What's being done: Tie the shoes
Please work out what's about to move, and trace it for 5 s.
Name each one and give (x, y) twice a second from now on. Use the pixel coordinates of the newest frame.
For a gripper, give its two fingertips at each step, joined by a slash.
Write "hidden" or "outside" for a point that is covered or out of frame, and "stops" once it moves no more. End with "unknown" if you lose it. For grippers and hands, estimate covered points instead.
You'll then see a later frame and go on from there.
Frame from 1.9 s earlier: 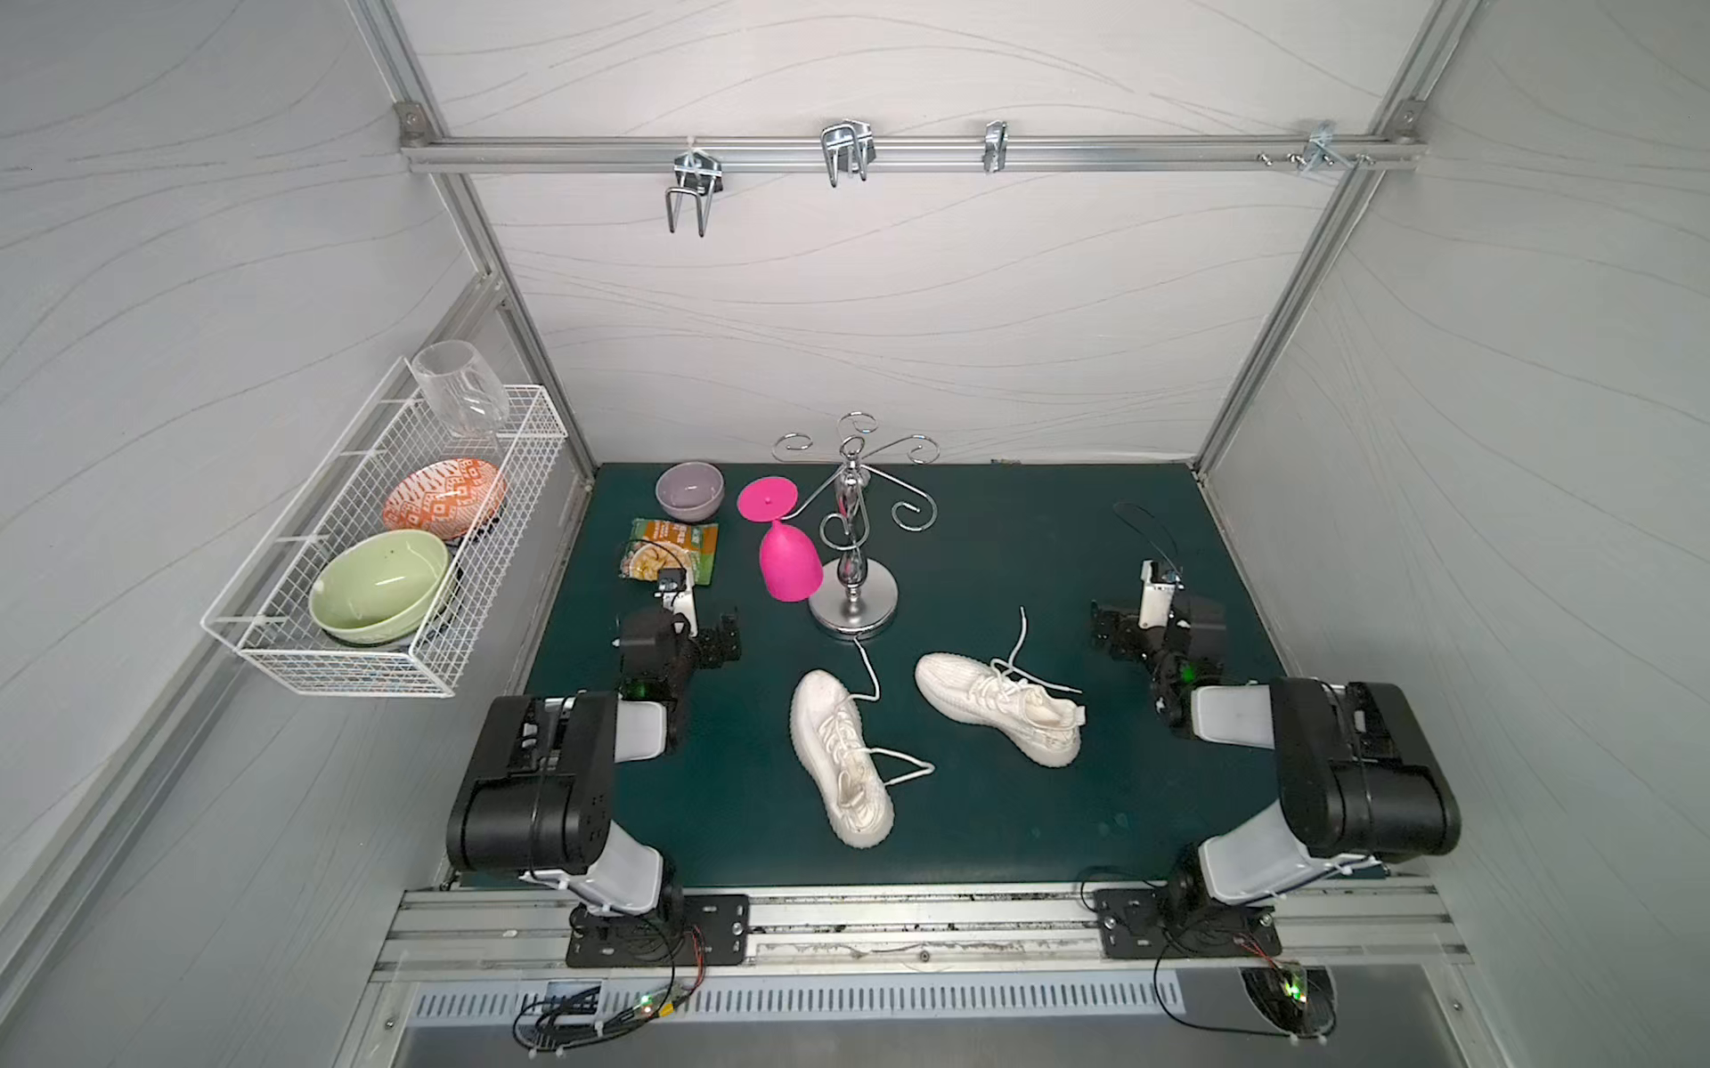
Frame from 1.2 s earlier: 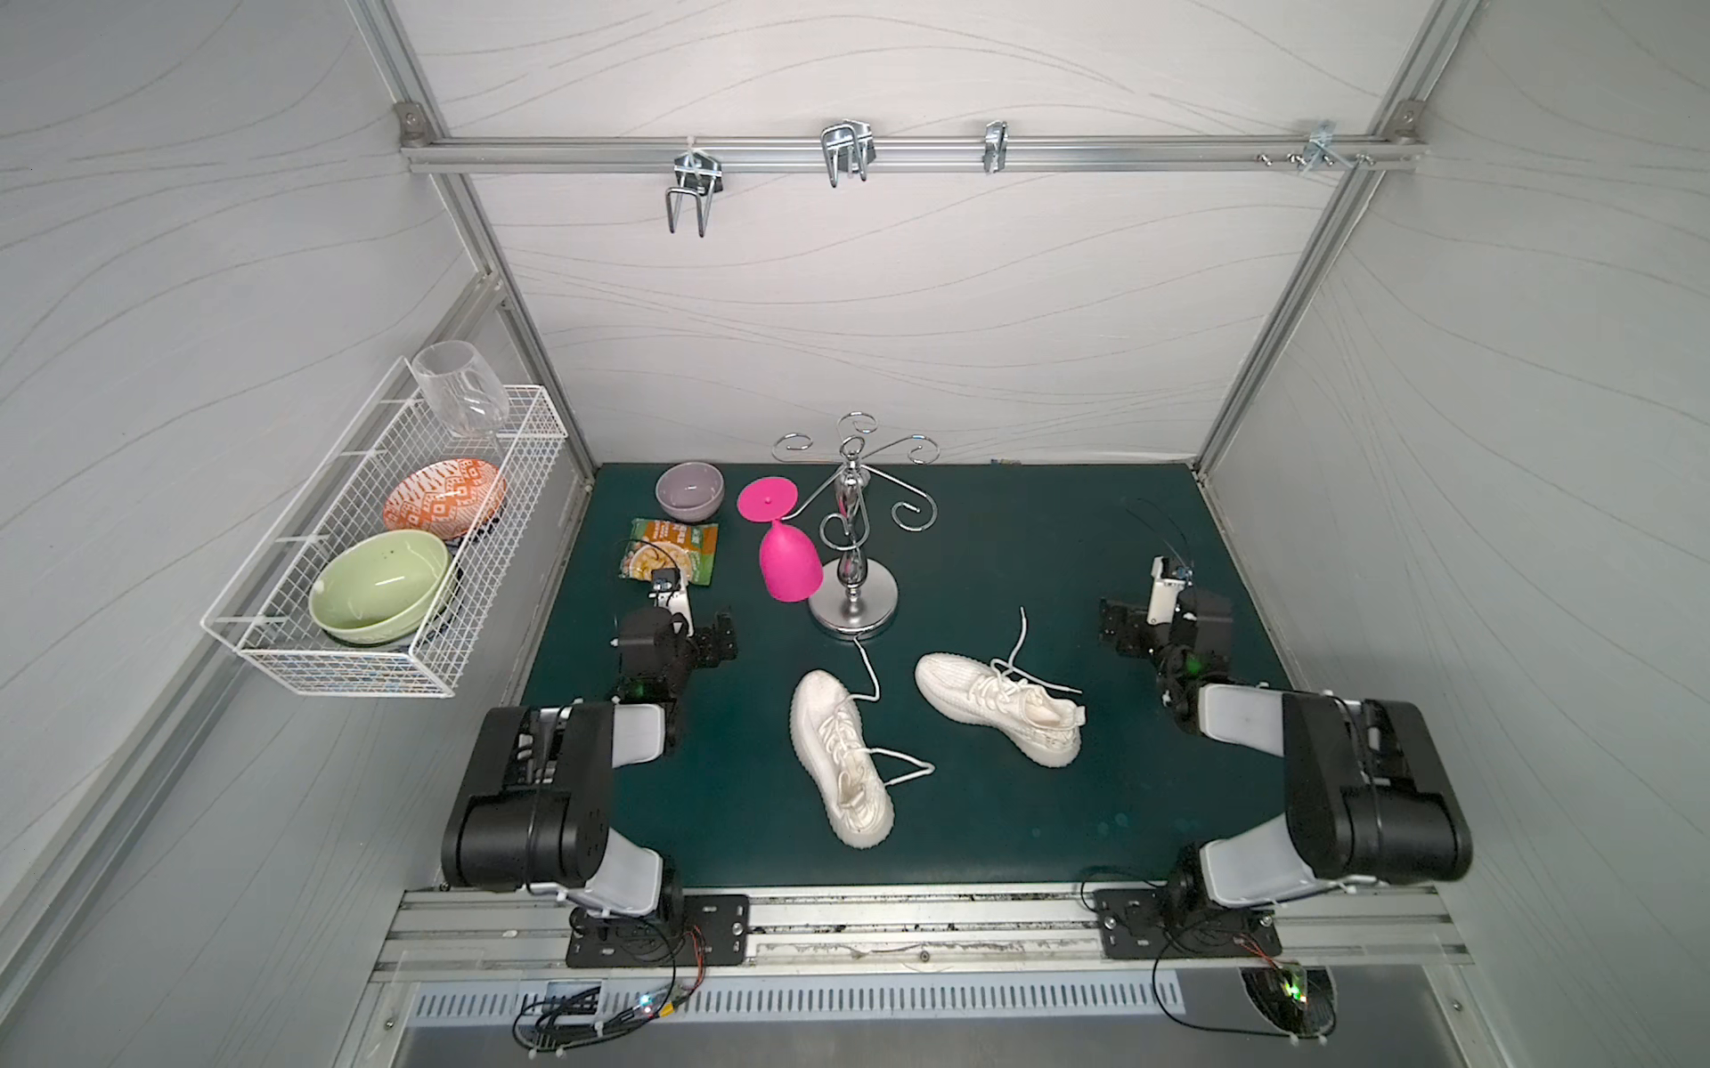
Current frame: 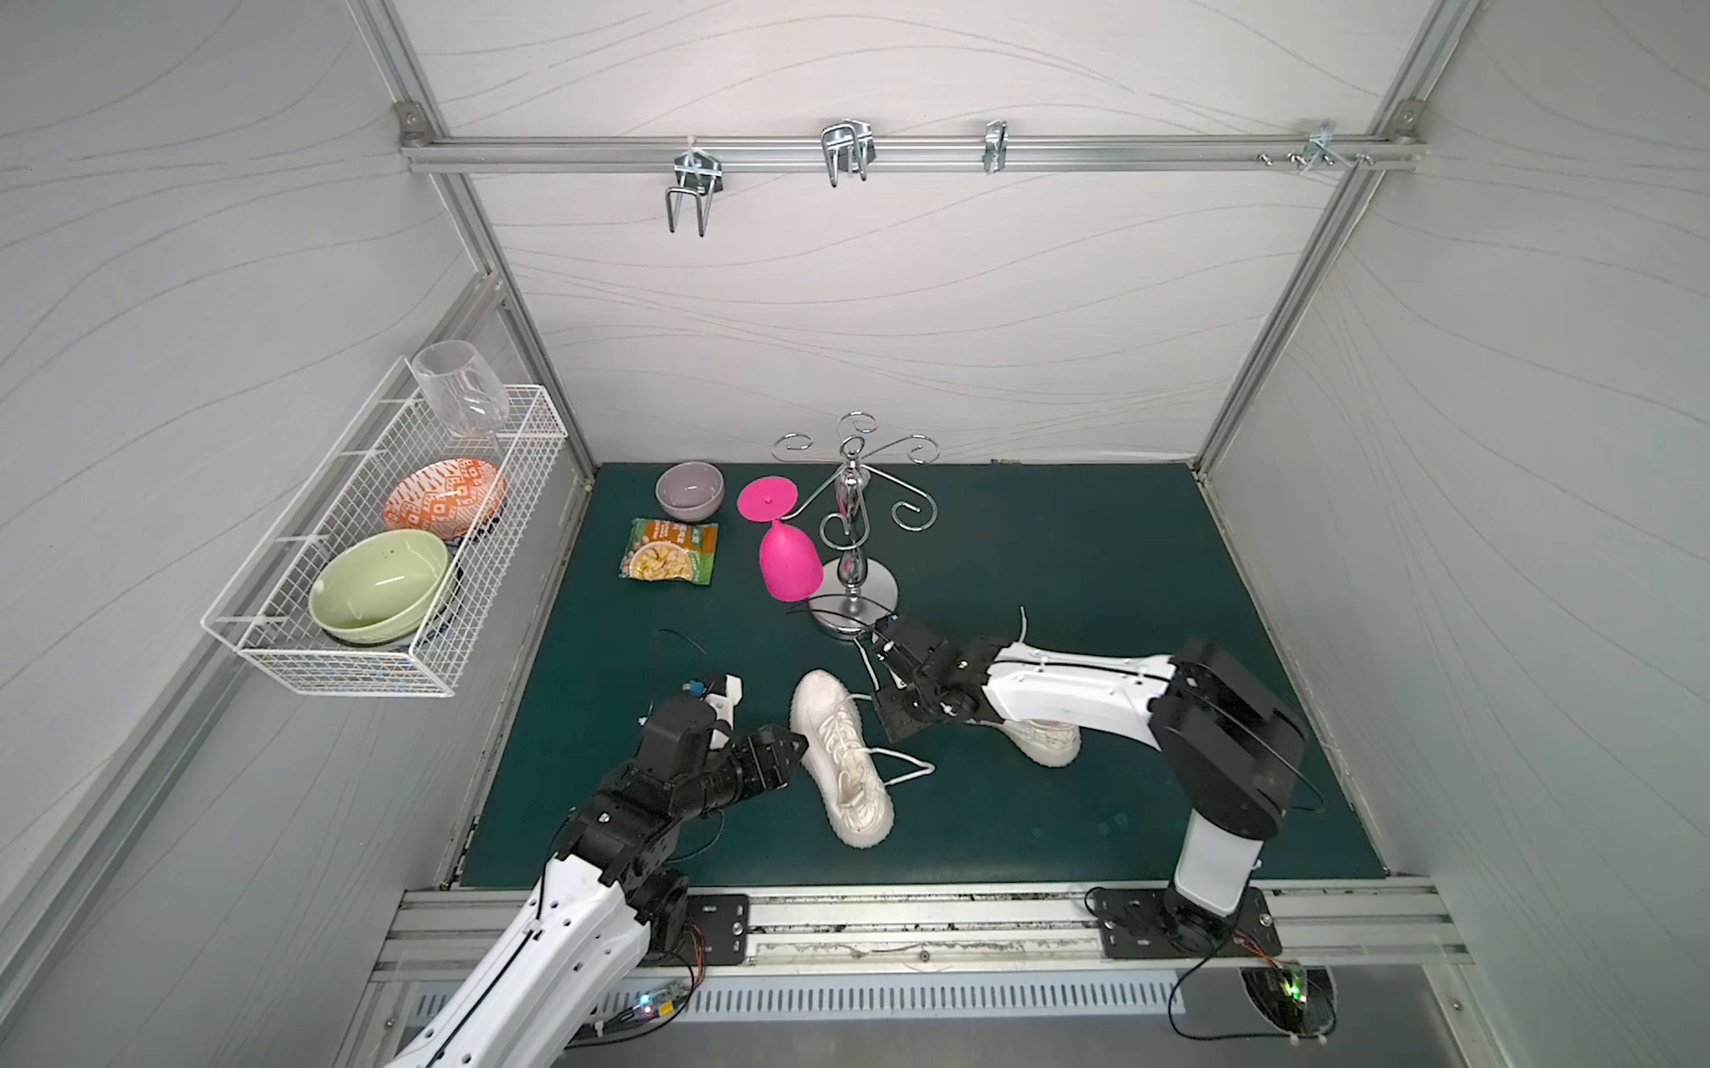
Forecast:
white sneaker: (842, 758) (842, 758) (842, 758) (842, 755) (853, 748) (874, 747) stops
left gripper: (804, 758)/(796, 734) (807, 758)/(799, 737) (809, 760)/(801, 740) (814, 758)/(807, 740) (838, 748)/(835, 733) (874, 737)/(874, 725) (894, 730)/(894, 719) (905, 723)/(904, 713) (898, 724)/(895, 715) (878, 731)/(878, 721) (874, 740)/(874, 732)
right gripper: (890, 737)/(874, 700) (863, 689)/(847, 657) (846, 699)/(835, 674) (840, 704)/(833, 681) (863, 704)/(858, 680) (897, 701)/(894, 676) (905, 692)/(901, 663) (905, 687)/(901, 654) (920, 694)/(915, 663) (934, 735)/(925, 714) (938, 799)/(928, 773)

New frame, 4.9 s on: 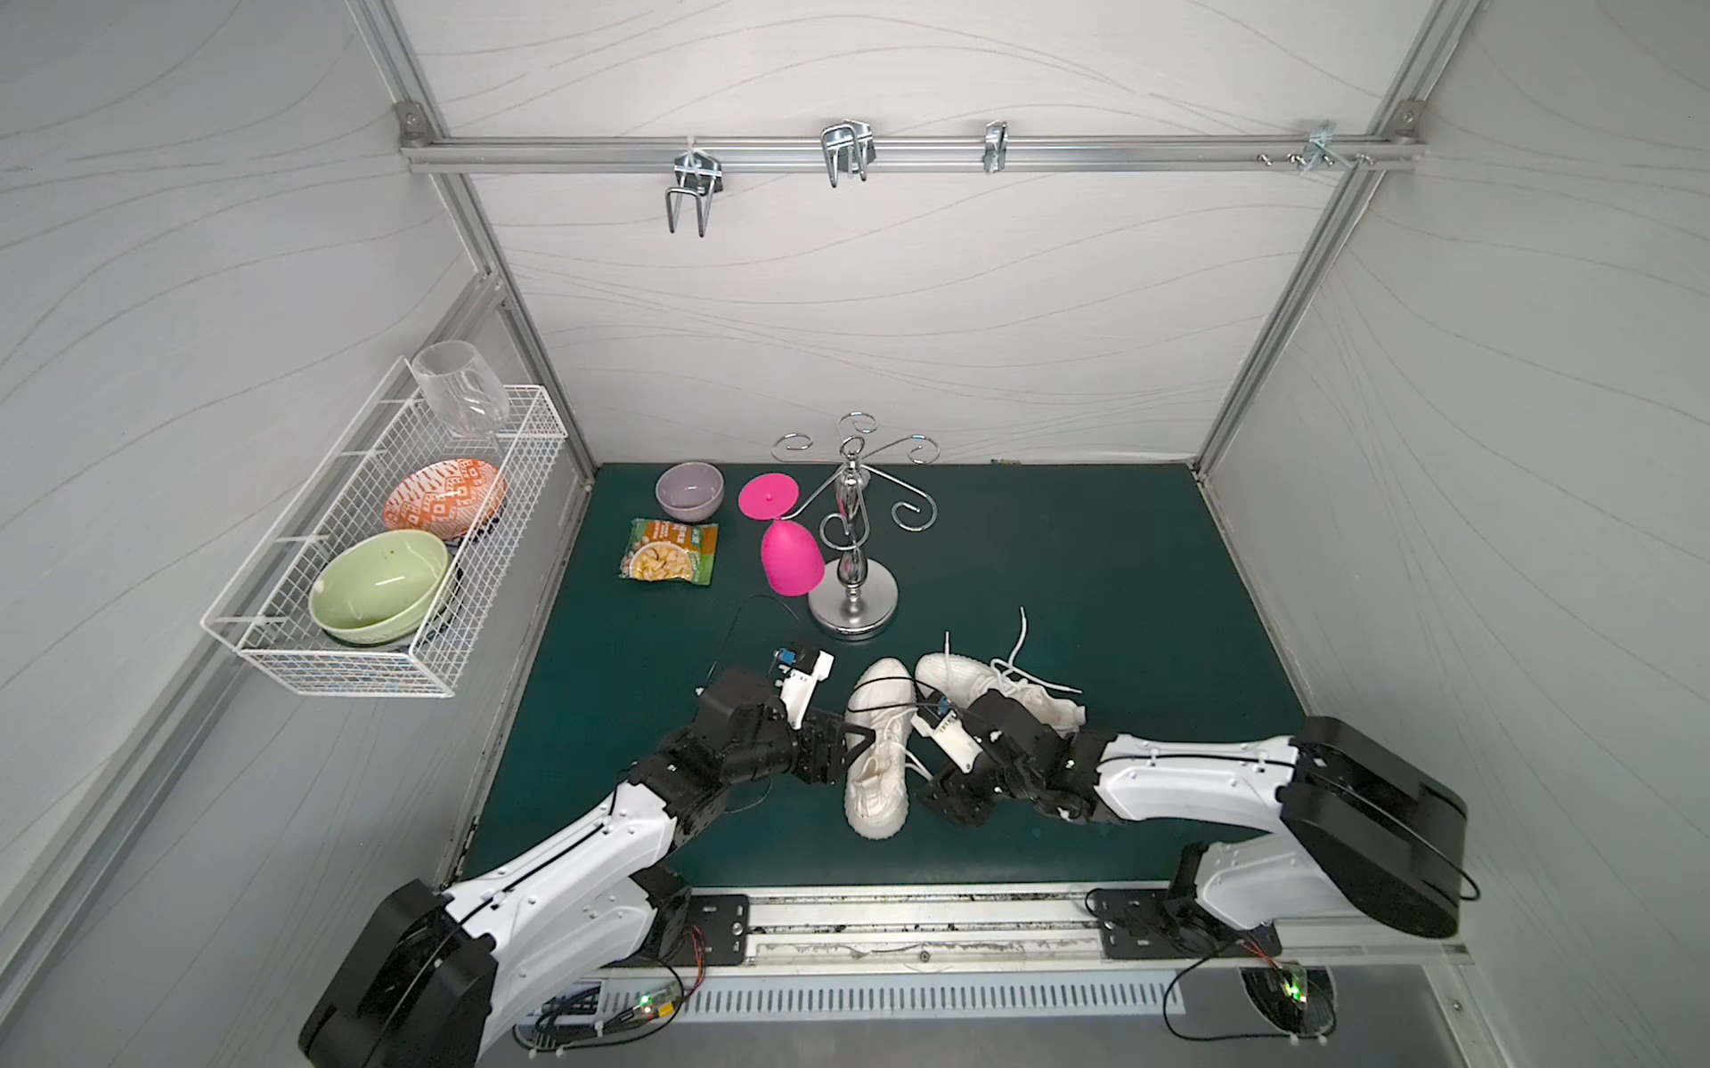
left gripper: (874, 740)/(874, 732) (876, 740)/(876, 732) (896, 733)/(895, 725) (911, 724)/(908, 716) (903, 713)/(900, 705) (895, 710)/(892, 702) (898, 714)/(895, 705) (903, 720)/(900, 710) (908, 723)/(906, 709) (912, 718)/(913, 700) (911, 708)/(911, 694)
right gripper: (940, 812)/(930, 785) (927, 748)/(919, 726) (929, 734)/(919, 716) (930, 718)/(919, 702) (941, 723)/(930, 705) (947, 749)/(936, 731) (944, 738)/(934, 720) (942, 699)/(931, 682) (938, 658)/(929, 643) (937, 626)/(929, 613) (942, 613)/(934, 601)

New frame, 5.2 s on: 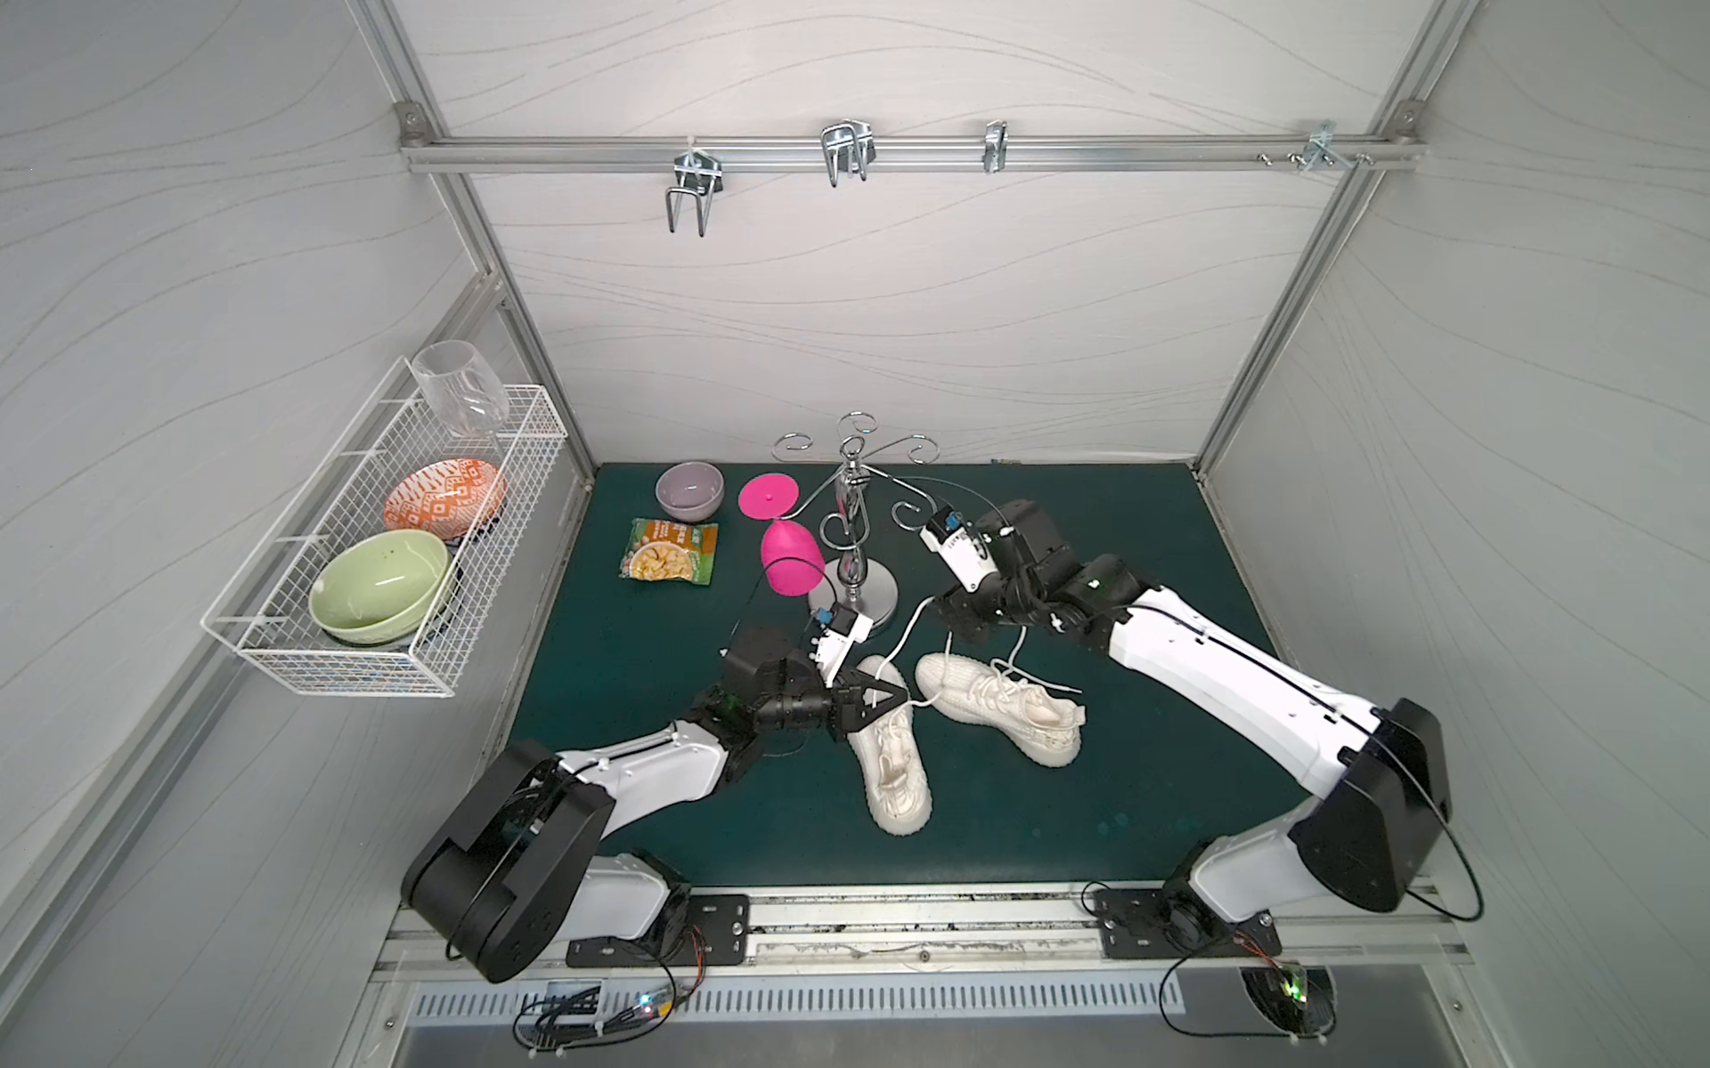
left gripper: (908, 702)/(906, 692) (874, 700)/(871, 689) (874, 700)/(871, 689) (885, 696)/(883, 687) (891, 689)/(889, 680) (890, 688)/(888, 680) (909, 693)/(906, 685) (924, 690)/(922, 680) (938, 682)/(935, 672) (928, 700)/(925, 689) (914, 722)/(913, 711)
right gripper: (943, 609)/(935, 598) (957, 657)/(954, 635) (943, 649)/(940, 630) (960, 607)/(956, 590) (982, 580)/(975, 564) (999, 582)/(993, 566) (970, 587)/(965, 573) (951, 577)/(946, 563) (946, 570)/(941, 556) (924, 606)/(917, 591) (906, 655)/(899, 637)

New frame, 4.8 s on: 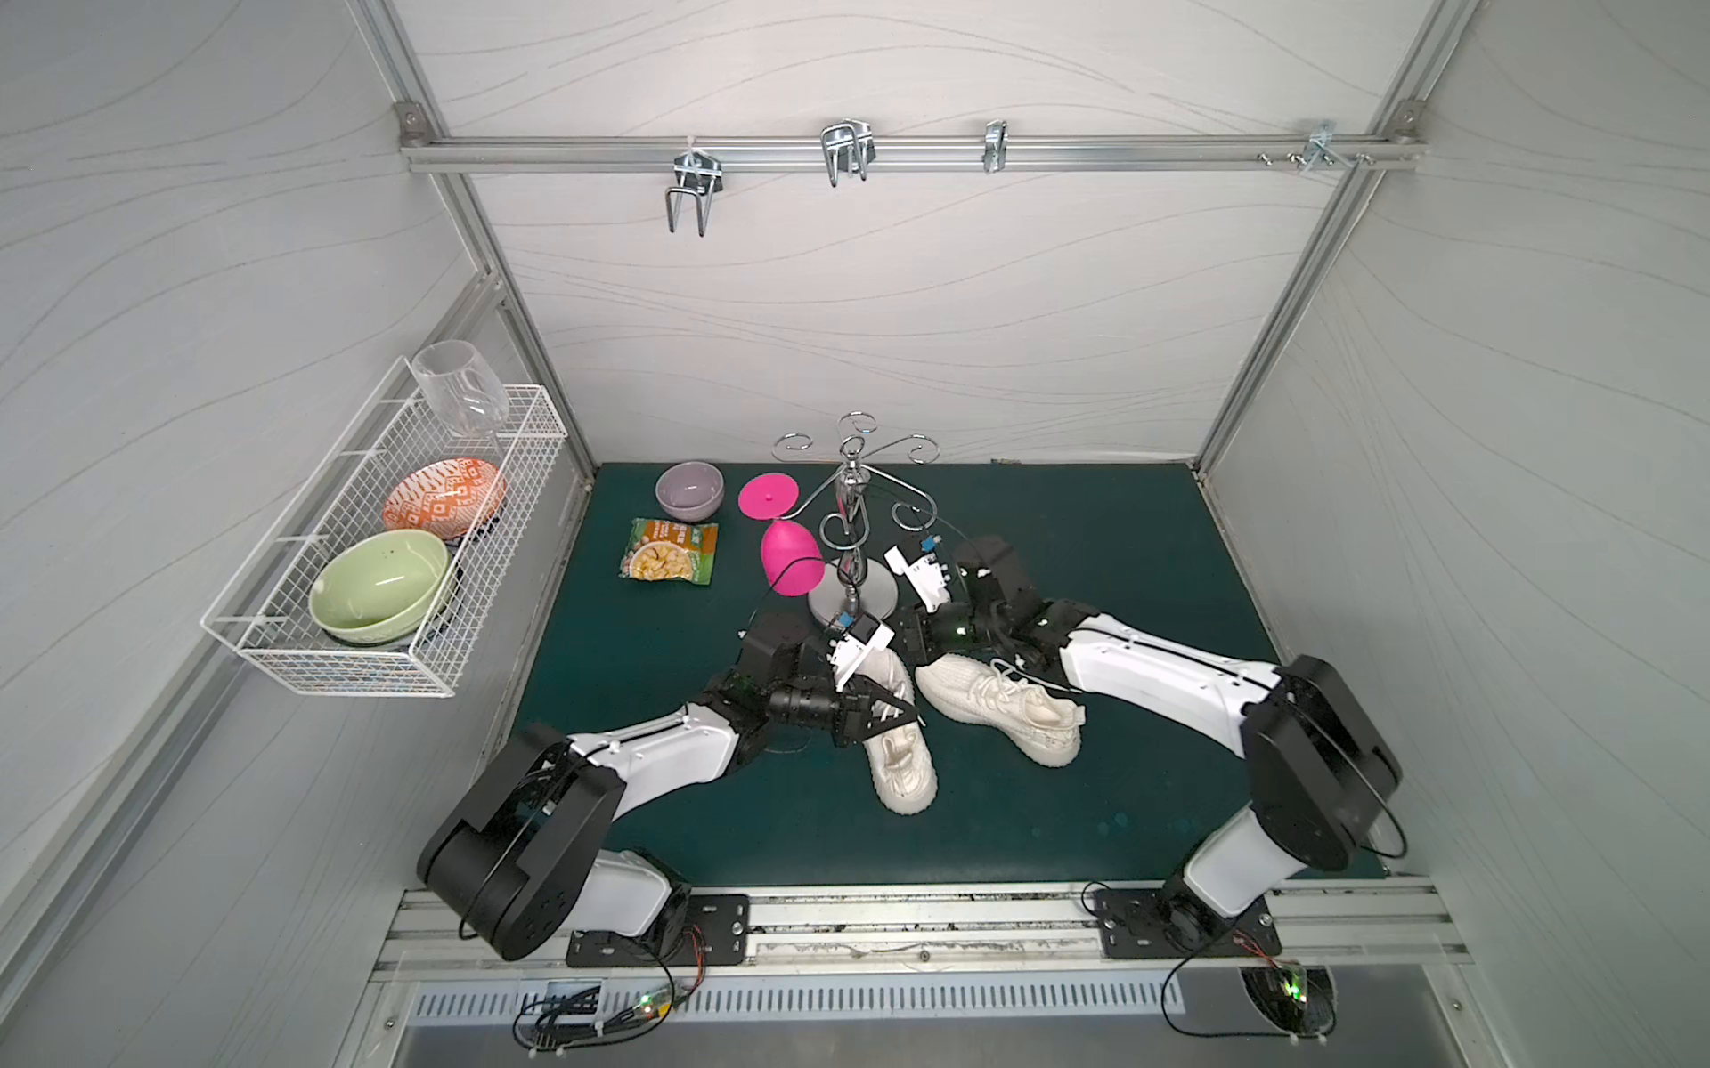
pink plastic wine glass: (783, 537) (783, 537) (796, 520) stops
left gripper: (916, 721)/(914, 710) (911, 724)/(911, 713) (911, 724)/(910, 710) (911, 723)/(908, 707) (911, 720)/(908, 702) (907, 717)/(906, 697) (900, 715)/(903, 694) (895, 710)/(898, 694) (871, 718)/(868, 708) (858, 708)/(855, 697) (877, 715)/(878, 703)
right gripper: (903, 657)/(895, 641) (911, 651)/(906, 630) (902, 690)/(903, 672) (892, 723)/(896, 707) (877, 735)/(876, 719) (876, 736)/(874, 721) (884, 731)/(882, 718) (890, 724)/(887, 713) stops

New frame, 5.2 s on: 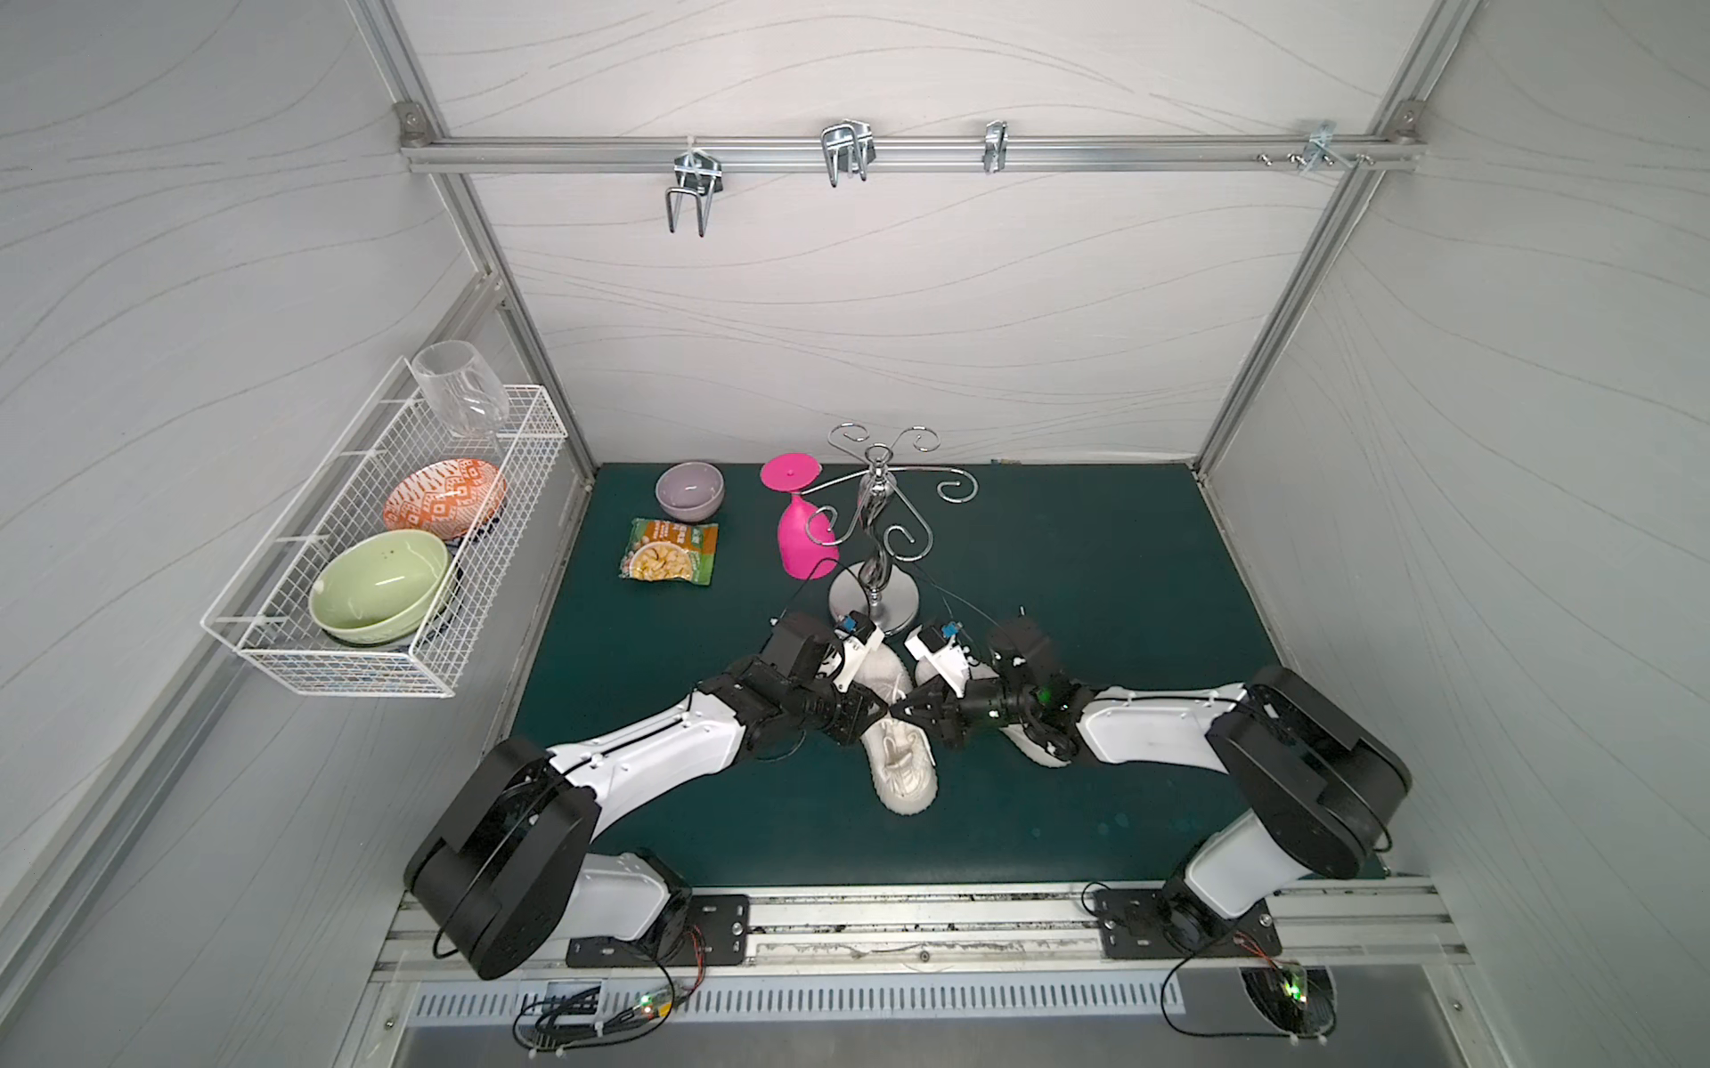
pink plastic wine glass: (802, 518) (802, 518) (802, 518) (799, 520) (799, 521) (803, 540) (828, 575) (824, 571) (811, 558) (799, 545) (799, 545)
left gripper: (884, 718)/(887, 705) (887, 714)/(889, 700) (887, 709)/(888, 697) (896, 686)/(896, 678) (853, 711)/(851, 701) (812, 750)/(811, 740) stops
right gripper: (895, 716)/(892, 705) (900, 716)/(897, 705) (911, 716)/(908, 705) (914, 716)/(911, 705) (927, 703)/(926, 692) (975, 704)/(973, 693) (1007, 711)/(1005, 701) (993, 707)/(990, 696) (968, 699)/(965, 688) (943, 692)/(940, 681) (936, 680)/(933, 668)

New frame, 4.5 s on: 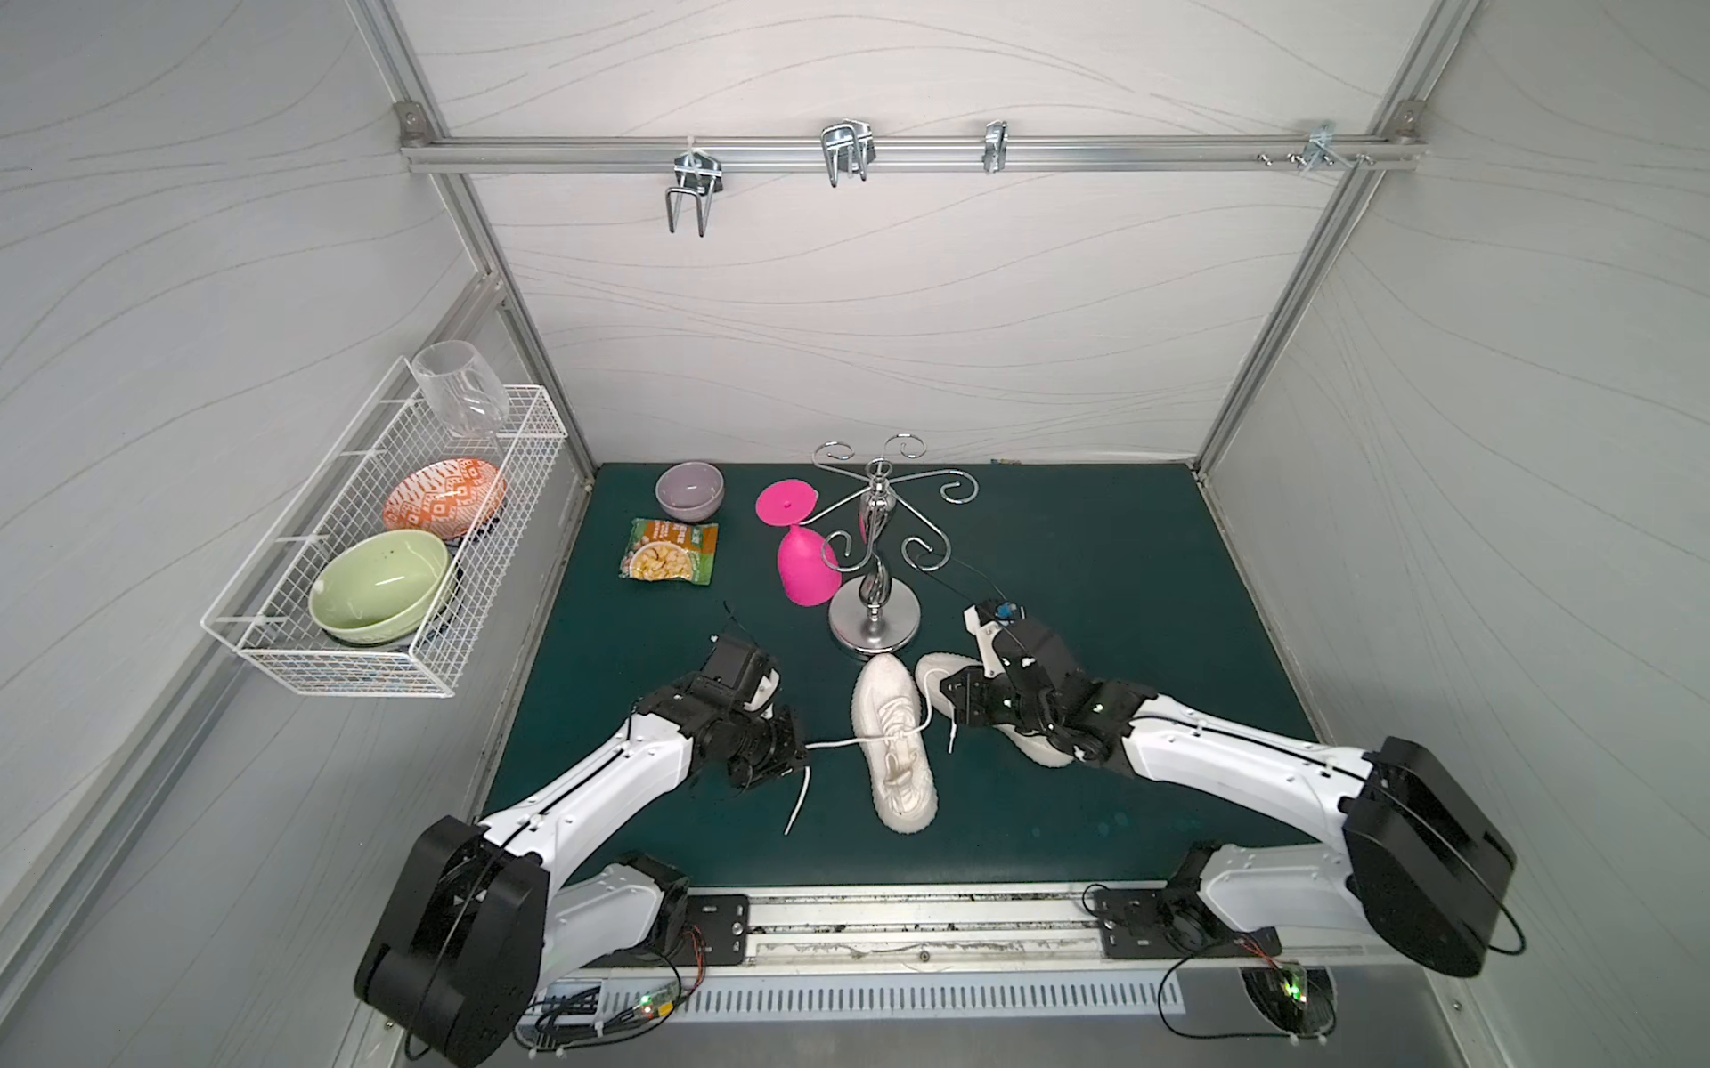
left gripper: (804, 758)/(804, 745) (805, 761)/(805, 749) (807, 763)/(807, 752) (804, 769)/(804, 758) (799, 772)/(799, 761) (793, 775)/(793, 761) (789, 779)/(789, 759) (818, 795)/(829, 760) (841, 788)/(856, 752) (842, 787)/(860, 752) (847, 773)/(861, 744)
right gripper: (943, 692)/(940, 681) (936, 679)/(933, 667) (928, 667)/(925, 653) (909, 676)/(904, 663) (958, 721)/(953, 707) (1020, 716)/(1015, 705) (1016, 725)/(1013, 712) (1005, 745)/(1002, 732) (1002, 752)/(999, 739) (1000, 747)/(997, 733) (941, 706)/(936, 696)

